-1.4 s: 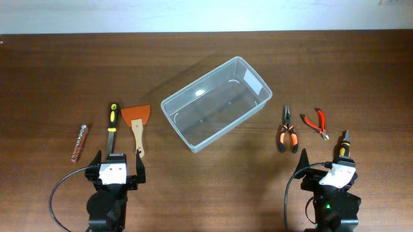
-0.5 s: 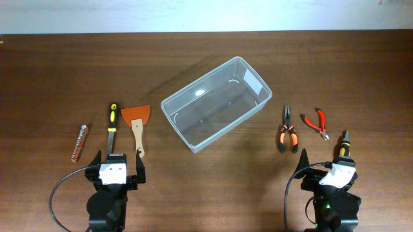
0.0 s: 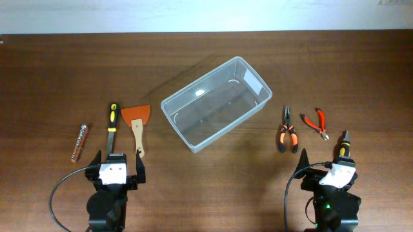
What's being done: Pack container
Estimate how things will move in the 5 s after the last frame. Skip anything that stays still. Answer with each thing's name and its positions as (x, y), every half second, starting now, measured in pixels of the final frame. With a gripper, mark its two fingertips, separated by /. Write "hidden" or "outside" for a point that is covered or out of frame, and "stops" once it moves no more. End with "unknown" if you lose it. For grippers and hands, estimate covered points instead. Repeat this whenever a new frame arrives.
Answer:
clear plastic container: (217, 104) (217, 104) (217, 104) (217, 104) (217, 104) (217, 104) (219, 101) (221, 97) (223, 95) stops
robot's left gripper: (101, 152)/(136, 151) (86, 155)/(121, 151) (126, 146)/(158, 157) (119, 122)/(153, 134) (139, 91)/(155, 97) (199, 148)/(199, 148) (213, 158)/(213, 158) (199, 147)/(199, 147) (176, 129)/(176, 129) (166, 136)/(166, 136) (116, 108)/(116, 108)
robot's right gripper: (305, 151)/(338, 157) (305, 151)/(338, 157) (284, 155)/(313, 153) (287, 142)/(319, 140) (283, 95)/(300, 97) (268, 95)/(268, 95) (255, 93)/(255, 93) (258, 103)/(258, 103) (260, 113)/(260, 113) (263, 102)/(263, 102) (289, 69)/(289, 69)

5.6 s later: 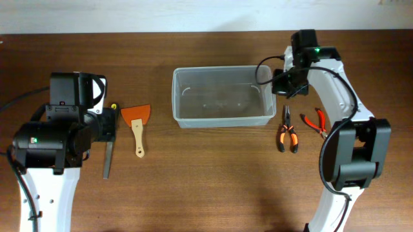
clear plastic container: (224, 96) (218, 96) (216, 97) stops
orange scraper with wooden handle: (137, 128) (137, 128) (137, 128) (137, 128) (137, 127) (139, 127) (138, 125) (133, 107) (178, 84) (206, 86) (206, 94)
robot's left gripper: (98, 119)/(99, 119) (96, 122)/(101, 122) (86, 120)/(110, 121) (116, 124)/(137, 124) (136, 138)/(149, 137) (133, 138)/(148, 135) (136, 129)/(145, 127) (132, 121)/(141, 119) (152, 62)/(161, 67) (201, 75)/(203, 85) (205, 87)/(206, 96)
robot's right gripper: (277, 92)/(277, 92) (268, 93)/(268, 93) (289, 75)/(291, 75) (306, 52)/(349, 50) (303, 76)/(345, 75) (303, 79)/(344, 77) (303, 84)/(344, 82) (303, 84)/(344, 83) (303, 84)/(344, 83) (303, 85)/(344, 84) (303, 88)/(344, 87)

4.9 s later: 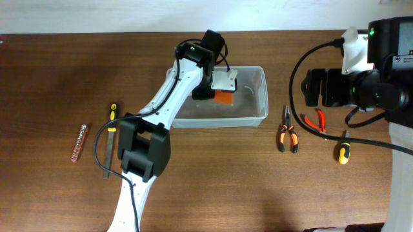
clear plastic container: (216, 97) (205, 92) (200, 90) stops
orange scraper with wooden handle: (209, 95) (193, 91) (187, 89) stops
robot's left gripper: (206, 87)/(207, 96) (181, 76)/(188, 92) (156, 76)/(176, 99) (121, 100)/(145, 105) (111, 137)/(129, 135) (107, 138)/(126, 136) (103, 126)/(124, 125) (111, 127)/(119, 127) (113, 133)/(117, 133) (111, 92)/(115, 93) (207, 57)/(208, 61)

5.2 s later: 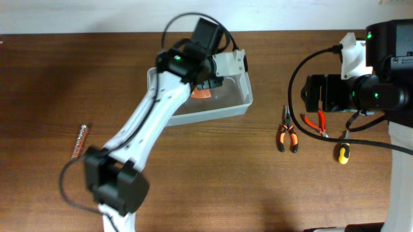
orange socket rail: (79, 143) (79, 143) (79, 143) (79, 143) (79, 143) (80, 142) (83, 137) (86, 132) hidden hidden hidden
robot's left gripper: (215, 66)/(216, 70) (211, 89)/(211, 93) (207, 74)/(217, 103) (161, 59)/(182, 87) (74, 97)/(103, 100) (73, 135)/(100, 137) (77, 140)/(95, 141) (86, 144)/(88, 144) (115, 73)/(118, 75) (219, 62)/(220, 65) (218, 89)/(218, 92)

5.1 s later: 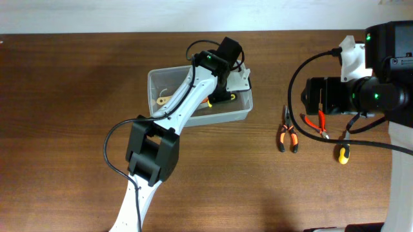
orange-black needle-nose pliers: (288, 131) (288, 131) (288, 131) (288, 131) (288, 131) (288, 131) (288, 131) (292, 129) (291, 107) (284, 82) (224, 77)
robot's left gripper: (219, 91)/(220, 94) (205, 93)/(211, 119) (170, 45)/(190, 78) (53, 77)/(96, 84) (46, 80)/(89, 84) stops
robot's right gripper: (303, 97)/(344, 96) (303, 95)/(344, 94) (307, 67)/(349, 67) (296, 100)/(319, 103) (292, 120)/(310, 122) (288, 135)/(303, 136) (291, 136)/(302, 137) (295, 137)/(299, 137) (296, 137)/(297, 137) (287, 85)/(288, 85) (223, 80)/(223, 80)

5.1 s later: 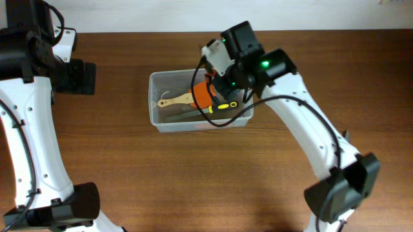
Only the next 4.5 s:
orange-black needle-nose pliers: (212, 76) (201, 89) (195, 97) (200, 99) (206, 92) (208, 93) (201, 103) (194, 114) (192, 118) (192, 118)
robot's right gripper: (220, 80)/(220, 80) (209, 88)/(209, 88) (200, 92)/(200, 92) (216, 95)/(216, 95) (219, 85)/(219, 85) (227, 87)/(227, 86) (199, 99)/(199, 98) (198, 114)/(193, 87) (214, 91)/(226, 58) (361, 61)/outside

